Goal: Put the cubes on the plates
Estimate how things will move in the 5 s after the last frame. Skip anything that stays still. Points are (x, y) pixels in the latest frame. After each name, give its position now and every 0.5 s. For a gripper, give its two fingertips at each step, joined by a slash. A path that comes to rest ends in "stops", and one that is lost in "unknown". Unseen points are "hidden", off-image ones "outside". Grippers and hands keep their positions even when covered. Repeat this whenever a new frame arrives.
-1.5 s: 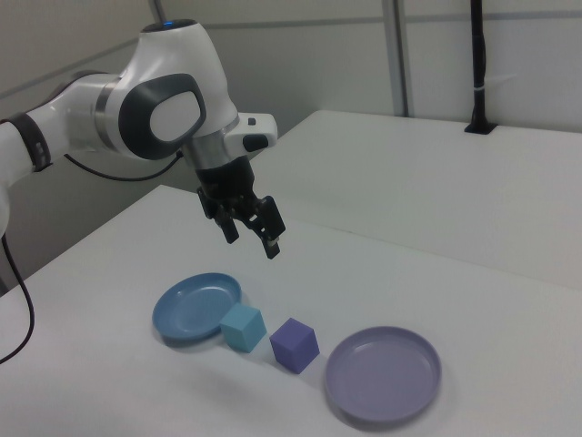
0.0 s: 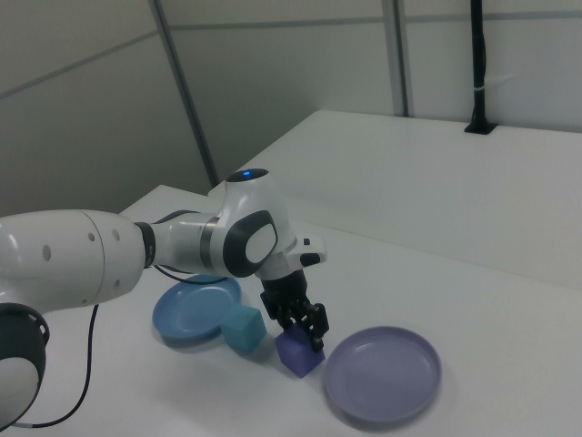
purple cube: (300, 350) (330, 352) (360, 354) (384, 355) (386, 357) stops
light blue cube: (243, 328) (243, 328) (243, 328) (243, 328) (243, 328) (243, 328) (237, 324) (212, 306) (186, 289) (195, 297) (203, 306)
gripper: (320, 350)/(293, 339) (317, 322)/(299, 312) (400, 357)/(377, 342) (359, 325)/(325, 307) (281, 318)/(247, 308) (258, 318)/(223, 311) (258, 331)/(227, 324) (252, 313)/(232, 309) (190, 290)/(172, 286) (200, 303)/(181, 298) (190, 272)/(166, 260)

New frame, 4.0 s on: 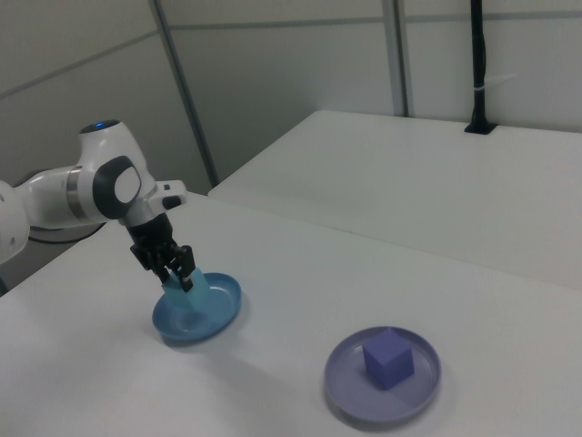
light blue cube: (186, 289) (195, 297) (203, 306) stops
gripper: (190, 290)/(172, 286) (200, 303)/(181, 298) (190, 272)/(166, 260) (238, 260)/(210, 241) (226, 249)/(195, 231) (243, 252)/(207, 236) (241, 260)/(200, 247) (242, 252)/(202, 239) stops

